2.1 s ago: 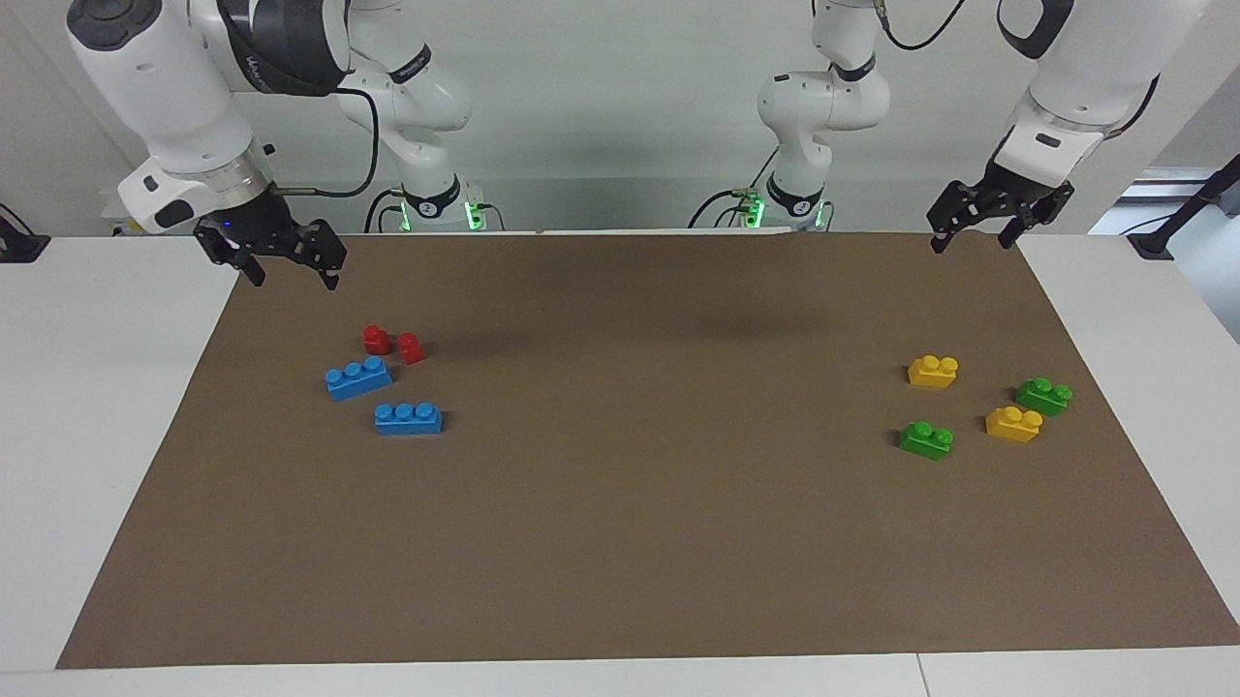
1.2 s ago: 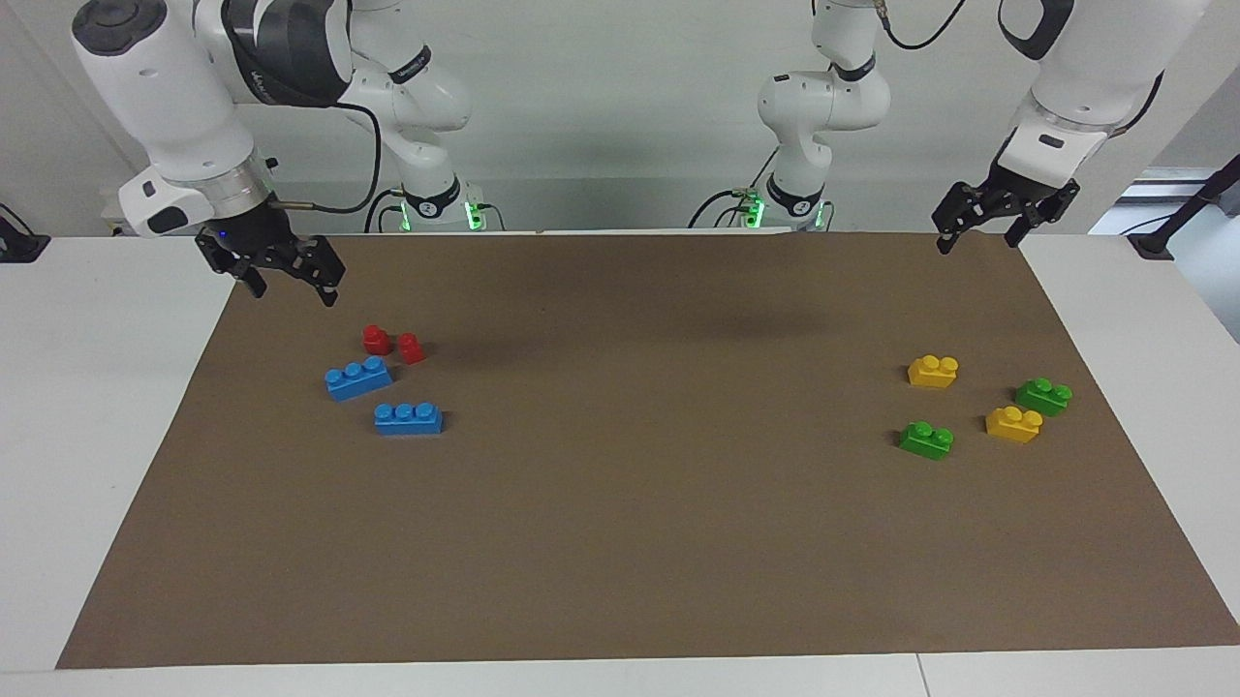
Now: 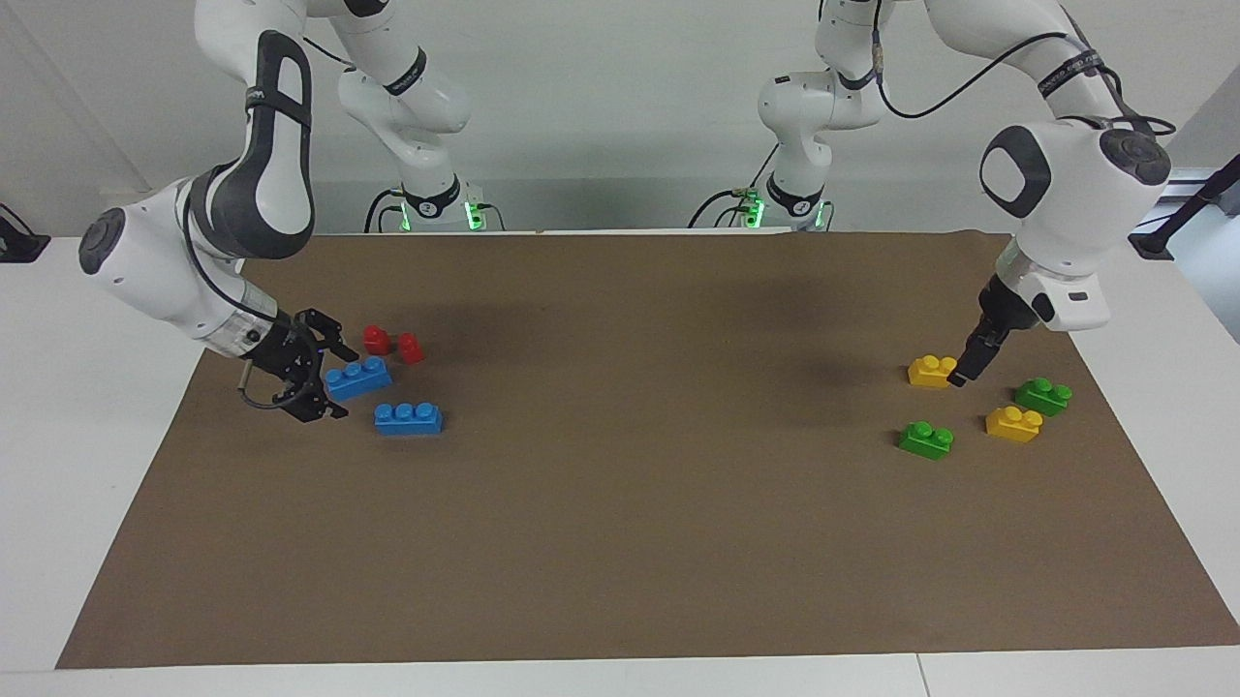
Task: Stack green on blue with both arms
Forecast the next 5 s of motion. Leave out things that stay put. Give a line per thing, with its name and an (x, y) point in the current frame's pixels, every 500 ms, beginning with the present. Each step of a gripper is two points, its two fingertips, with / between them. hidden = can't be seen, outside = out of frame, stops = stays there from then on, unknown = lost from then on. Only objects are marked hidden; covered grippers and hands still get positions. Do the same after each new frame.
blue three-stud brick: (407, 418) (407, 418) (407, 418) (407, 418) (407, 418) (407, 420) (459, 412) (592, 384) (657, 376) (653, 381) (651, 387)
green two-stud brick: (926, 440) (926, 440) (926, 440) (926, 440) (926, 440) (926, 441) (921, 435) (908, 414) (861, 369) (759, 355) (691, 351)
robot's left gripper: (959, 382)/(977, 344) (962, 425)/(965, 382) (952, 451)/(949, 406) (942, 457)/(939, 414) (941, 457)/(936, 414) (947, 456)/(943, 438) (947, 455)/(944, 439) (931, 440)/(929, 423) (886, 383)/(883, 365) (779, 367)/(777, 350) (707, 361)/(706, 345)
robot's right gripper: (354, 363)/(344, 414) (370, 375)/(358, 425) (380, 395)/(367, 445) (385, 400)/(374, 444) (389, 405)/(380, 440) (389, 416)/(385, 434) (418, 406)/(417, 424) (577, 381)/(578, 398) (635, 374)/(636, 390) (632, 376)/(632, 392) (630, 384)/(630, 399)

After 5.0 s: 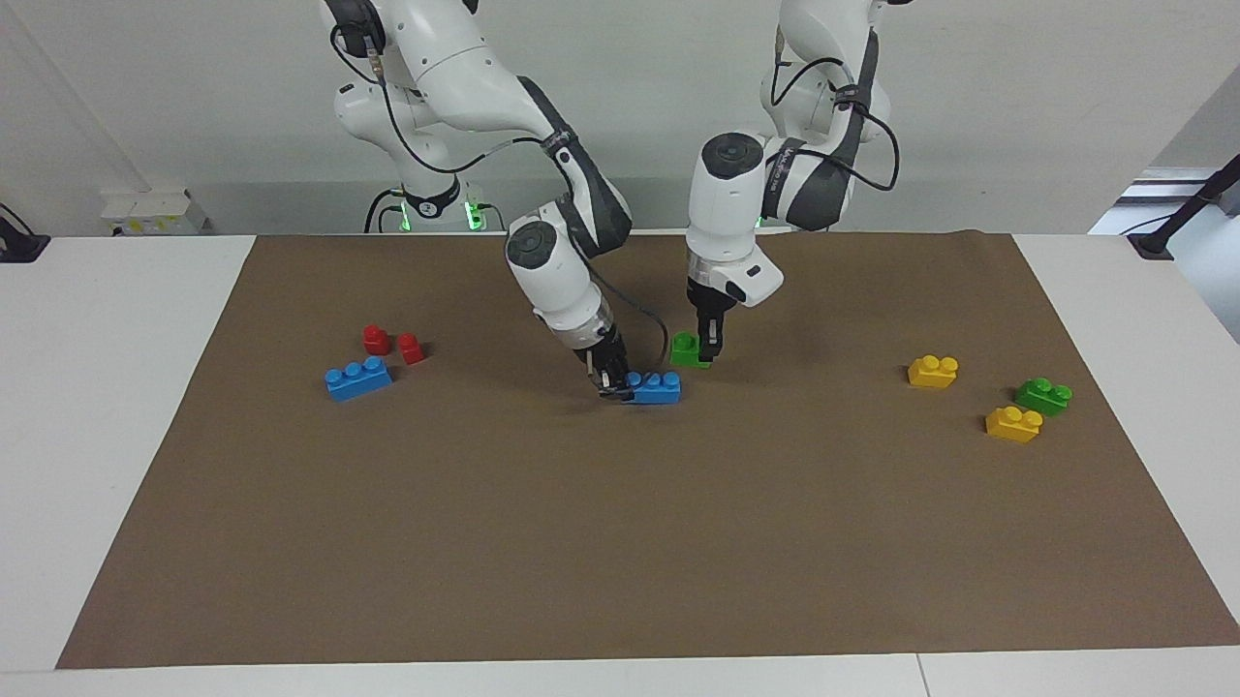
green two-stud brick: (692, 350) (673, 363) (666, 371) (662, 377) stops
robot's left gripper: (707, 361)/(706, 345) (687, 375)/(686, 360) (676, 380)/(675, 366) (674, 390)/(673, 375) (681, 397)/(679, 373) (742, 413)/(738, 373) (811, 428)/(809, 386) (882, 422)/(887, 380) (908, 397)/(933, 357) (931, 330)/(979, 307) (928, 262)/(990, 254)
robot's right gripper: (630, 384)/(630, 399) (628, 388)/(628, 403) (628, 388)/(627, 404) (628, 389)/(627, 404) (625, 384)/(623, 409) (619, 375)/(615, 417) (538, 375)/(548, 418) (393, 330)/(432, 351) (308, 252)/(372, 254) (295, 257)/(362, 258) (292, 260)/(359, 261)

